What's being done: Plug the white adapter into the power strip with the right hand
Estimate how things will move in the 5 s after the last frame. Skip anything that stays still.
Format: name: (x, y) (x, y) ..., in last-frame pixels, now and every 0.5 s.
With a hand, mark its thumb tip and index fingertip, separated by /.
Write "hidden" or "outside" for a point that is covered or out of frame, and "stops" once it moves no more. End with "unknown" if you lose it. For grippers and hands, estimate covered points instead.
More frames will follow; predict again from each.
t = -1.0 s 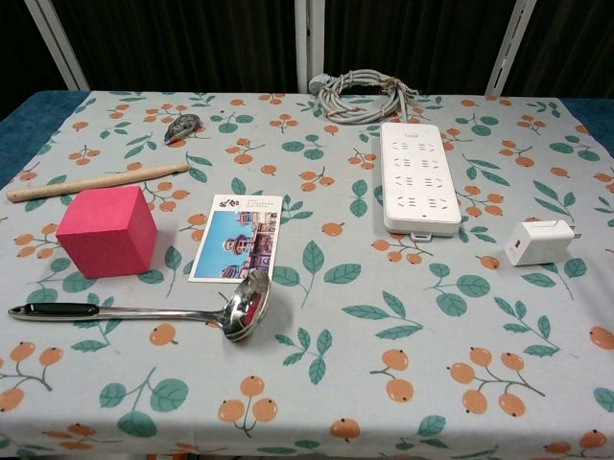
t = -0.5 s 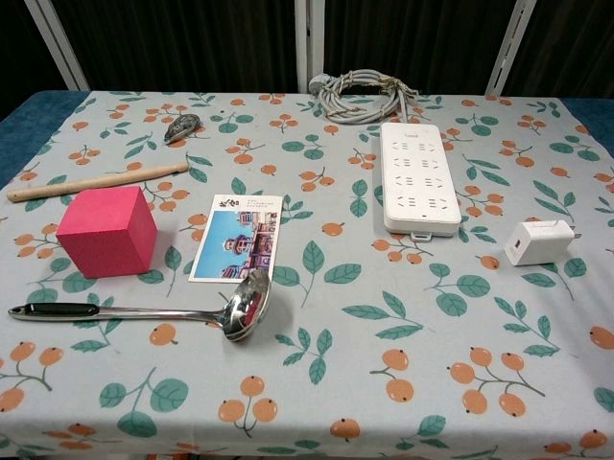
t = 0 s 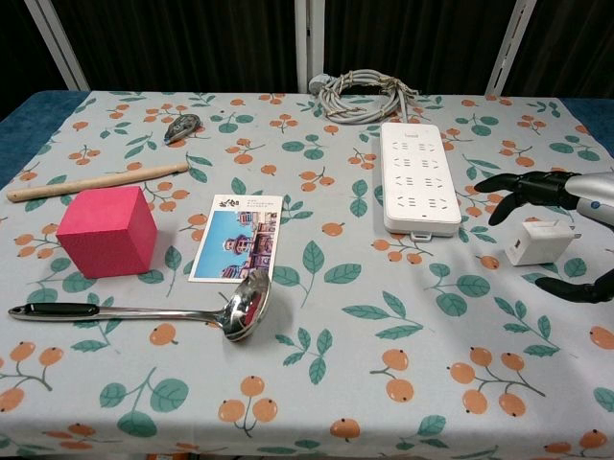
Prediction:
white adapter: (540, 242) (548, 241) (580, 235) (583, 231) (583, 231) (585, 231) (566, 197) (496, 152) (444, 130) (423, 132) (423, 140)
right robot hand: (536, 282)/(491, 223) (557, 286)/(521, 241) (606, 264)/(576, 222) (612, 224)/(587, 185) (602, 240)/(562, 208) (600, 240)/(561, 217) (576, 204)/(551, 182) (501, 156)/(489, 134) (446, 132)/(441, 112) (424, 133)/(421, 113) (423, 141)/(419, 120)

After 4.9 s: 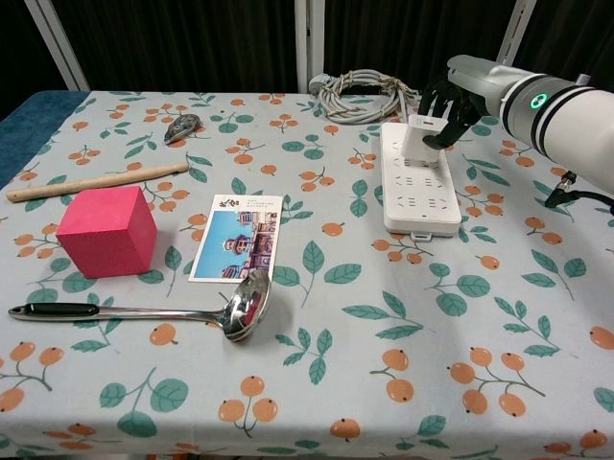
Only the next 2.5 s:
right robot hand: (424, 140)/(420, 119) (419, 143)/(416, 123) (417, 147)/(414, 126) (423, 150)/(420, 128) (435, 142)/(433, 122) outside

